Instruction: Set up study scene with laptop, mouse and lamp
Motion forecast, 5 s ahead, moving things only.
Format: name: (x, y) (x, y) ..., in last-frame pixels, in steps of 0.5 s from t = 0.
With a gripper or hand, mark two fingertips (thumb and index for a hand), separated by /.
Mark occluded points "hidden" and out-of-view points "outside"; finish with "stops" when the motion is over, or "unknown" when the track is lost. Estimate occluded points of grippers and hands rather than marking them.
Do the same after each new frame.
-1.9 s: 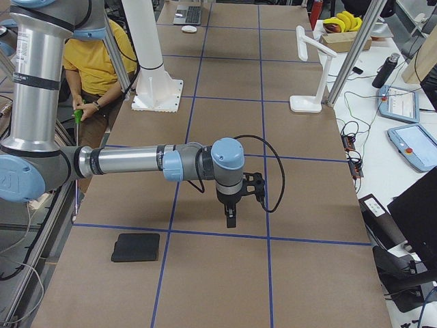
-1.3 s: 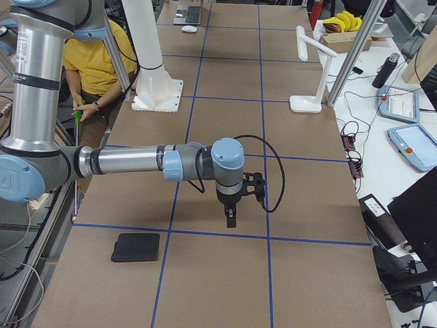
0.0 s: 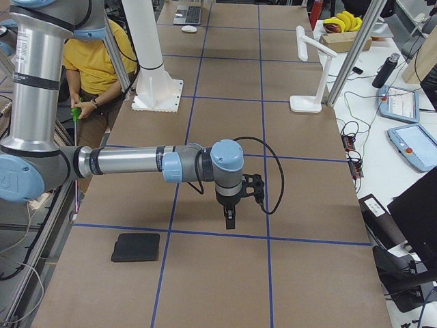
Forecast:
grey laptop: (191, 13) (191, 13) (191, 13) (191, 13) (191, 13) (195, 12) (200, 10) (213, 8) (235, 9) (248, 22) (250, 40)
green-handled reacher stick: (76, 165) (76, 165) (76, 165) (73, 167) (67, 165) (66, 166) (69, 168) (70, 168) (70, 168) stops
hand on the left: (79, 104)/(74, 109) (79, 105)/(74, 109) (78, 105)/(74, 110) (78, 109)/(73, 114) (80, 108)/(75, 113) (81, 109)/(76, 114) stops
hand on the right: (74, 107)/(78, 118) (73, 107)/(77, 118) (73, 108)/(77, 118) (78, 114)/(79, 123) (93, 122)/(92, 129) (99, 124)/(98, 131) stops

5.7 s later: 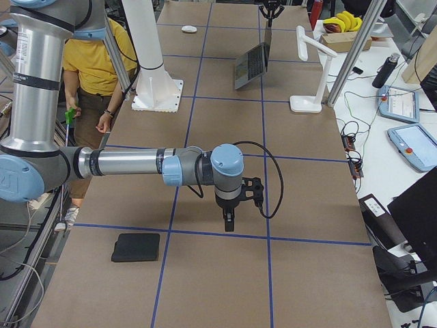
grey laptop: (254, 63) (256, 72) (256, 75) stops
green-handled reacher stick: (65, 169) (65, 169) (67, 170) (68, 170) (70, 171) (72, 173) (74, 175) (74, 175) (74, 175) (72, 175) (69, 174)
hand on the left: (78, 110)/(74, 116) (80, 113)/(75, 118) (81, 113)/(76, 119) (82, 114)/(77, 120) (83, 115)/(78, 121) (82, 118)/(77, 123) (81, 120)/(76, 126) (82, 121)/(77, 126) (82, 121)/(76, 126) (83, 120)/(77, 126) (85, 118)/(80, 124)
robot's left gripper: (268, 27)/(269, 27) (272, 45)/(272, 45) (274, 54)/(275, 54) (274, 57)/(275, 57) (270, 57)/(278, 57) (266, 45)/(282, 45) (257, 24)/(271, 23) (252, 8)/(260, 11) outside/(250, 4) outside/(245, 1) outside/(243, 2)
robot's right gripper: (228, 204)/(229, 228) (228, 205)/(229, 228) (228, 204)/(229, 228) (227, 204)/(229, 228) (228, 204)/(229, 228) (229, 203)/(231, 226) (231, 202)/(234, 225) (230, 203)/(233, 226) (230, 202)/(233, 226) (215, 216)/(213, 240) (205, 235)/(199, 261)

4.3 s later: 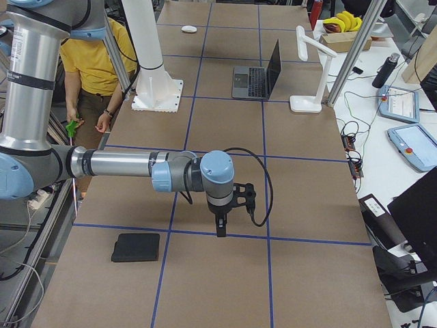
green-handled reacher stick: (73, 175) (70, 174) (67, 174) (91, 160) (106, 152) (106, 152) (105, 153) (101, 157) (97, 160) (96, 161) (100, 158)
hand on the left: (82, 121)/(76, 126) (84, 119)/(79, 125) (86, 117)/(81, 123) (93, 116)/(89, 122) (97, 115)/(94, 122) (97, 115)/(94, 122) (95, 115)/(91, 123) (89, 117)/(84, 124) (83, 119)/(76, 126) (80, 120)/(75, 127) (87, 118)/(81, 124)
robot's left gripper: outside/(247, 1) outside/(244, 1) outside/(241, 2) stops
robot's right gripper: (223, 208)/(223, 232) (208, 230)/(202, 256) (197, 245)/(190, 272) (193, 260)/(183, 288) (190, 265)/(176, 293) (190, 263)/(171, 287) (193, 258)/(168, 273) (192, 245)/(167, 249) (172, 244)/(148, 242) (162, 247)/(140, 246) (160, 252)/(140, 251)

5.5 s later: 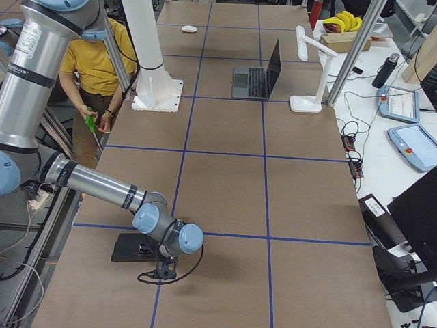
black mouse pad: (136, 247) (133, 247) (130, 246) (128, 245) (127, 245) (127, 245) (127, 245) (127, 245) (127, 245) (127, 245) (132, 240)
robot's right gripper: (156, 255)/(137, 253) (154, 256)/(136, 254) (151, 255)/(139, 254) (148, 254)/(142, 253) (149, 252)/(146, 252) (161, 250)/(150, 249) (158, 252)/(145, 251) (149, 254)/(135, 253) (146, 255)/(133, 254) (145, 255)/(132, 253) (143, 254)/(132, 253)

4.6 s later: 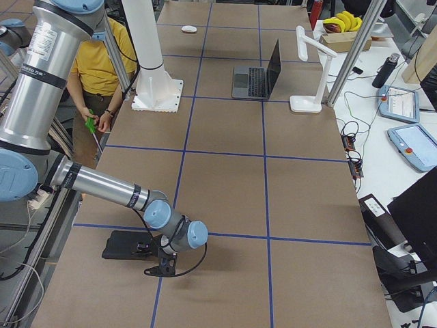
black mouse pad: (127, 245) (133, 239) (139, 232) (146, 225) (176, 206) (201, 184) (220, 157) (239, 130) (249, 114) (246, 112) (250, 112)
green-handled reacher stick: (103, 155) (102, 154) (101, 153) (100, 152) hidden hidden hidden hidden (69, 164) stops
hand on the left: (96, 118)/(90, 123) (95, 114)/(89, 119) (94, 110)/(89, 116) (92, 106)/(88, 112) outside outside outside outside (89, 110)/(84, 117) stops
hand on the right: (99, 124)/(100, 131) (99, 124)/(99, 131) (98, 123)/(97, 130) (98, 122)/(96, 129) (96, 115)/(95, 122) (94, 112)/(93, 119) (92, 112)/(91, 120) (89, 113)/(89, 122) (87, 114)/(88, 123) stops
robot's right gripper: (145, 254)/(132, 253) (142, 254)/(133, 253) (141, 248)/(141, 248) (153, 228)/(153, 228) (186, 204)/(186, 204) (221, 171)/(220, 171) (242, 134)/(241, 134) (245, 110)/(245, 110) (238, 99)/(237, 99) (245, 99)/(245, 99) (258, 104)/(258, 104)

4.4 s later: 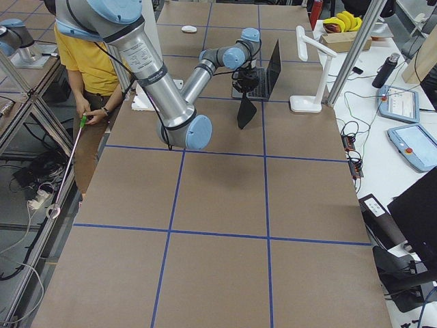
black mouse pad: (246, 112) (250, 112) (254, 113) stops
green-handled reacher stick: (68, 165) (68, 165) (69, 165) (69, 165) (66, 171) (81, 166) (95, 160) (96, 156) stops
hand on the left: (89, 111)/(83, 118) (89, 111)/(82, 118) (88, 111)/(82, 118) (88, 111)/(82, 118) (91, 111)/(85, 118) (83, 88)/(78, 89) (74, 64)/(71, 60) (71, 47)/(68, 44) outside outside outside
hand on the right: (85, 114)/(87, 123) (85, 114)/(86, 123) (85, 114)/(86, 123) (85, 114)/(86, 124) (87, 114)/(88, 124) (90, 114)/(92, 125) (92, 115)/(95, 126) outside outside (93, 117)/(97, 128) (93, 117)/(97, 128)
robot's left gripper: outside/(235, 3) outside/(235, 4) outside/(235, 4) outside/(235, 4) outside/(236, 4) outside/(240, 3) outside/(242, 2) (237, 1)/(235, 4) (224, 14)/(222, 19) (208, 16)/(205, 21) (200, 18)/(198, 23)
robot's right gripper: (243, 99)/(243, 99) (257, 103)/(257, 103) (262, 105)/(262, 105) (265, 104)/(265, 104) (271, 99)/(260, 100) (272, 96)/(257, 102) (264, 108)/(252, 118) (252, 132)/(248, 146) (240, 164)/(239, 182) (226, 182)/(226, 202) (223, 184)/(224, 204)

